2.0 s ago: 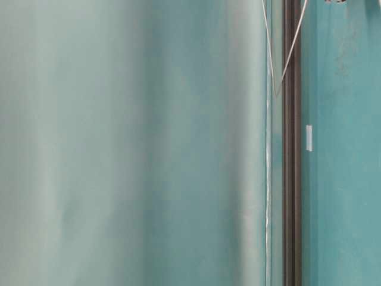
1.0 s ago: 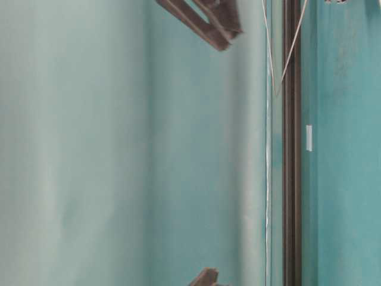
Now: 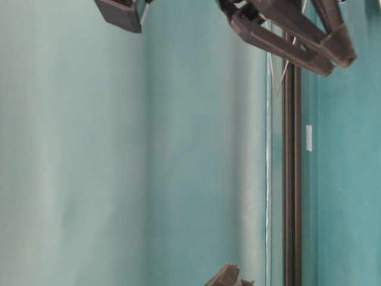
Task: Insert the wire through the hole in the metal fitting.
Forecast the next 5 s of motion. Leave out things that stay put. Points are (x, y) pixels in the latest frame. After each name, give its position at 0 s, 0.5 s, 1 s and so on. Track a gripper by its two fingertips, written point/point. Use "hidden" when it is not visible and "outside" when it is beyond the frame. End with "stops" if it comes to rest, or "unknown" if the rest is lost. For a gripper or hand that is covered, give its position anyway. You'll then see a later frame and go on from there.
thin white wire: (285, 73) (285, 73) (285, 73) (285, 73) (285, 73) (285, 73) (311, 72) (319, 69) (297, 59) (296, 44) (289, 62)
right gripper: (328, 73)/(351, 62) outside outside outside outside outside outside (320, 65)/(327, 61) (299, 62)/(306, 58) outside outside

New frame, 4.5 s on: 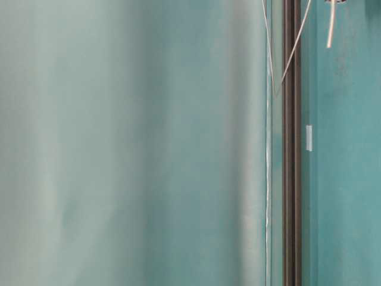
thin white wire: (296, 44) (289, 62) (285, 73) stops
left gripper: outside outside (345, 272)/(351, 274) (348, 271)/(354, 273) (348, 270)/(353, 272) (346, 269)/(352, 271) (347, 268)/(353, 270) (348, 264)/(355, 266) (350, 260)/(357, 263) (353, 261)/(359, 264) (353, 260)/(360, 263)

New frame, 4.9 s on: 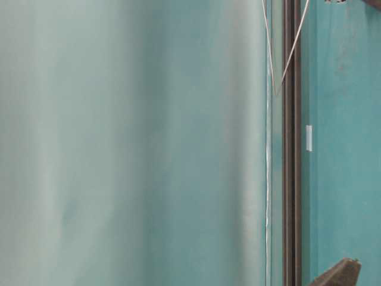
left gripper: (353, 260)/(360, 263) (354, 260)/(361, 263) (355, 260)/(361, 263) (356, 260)/(362, 263) (356, 259)/(362, 262) (364, 252)/(371, 255) outside outside outside outside outside

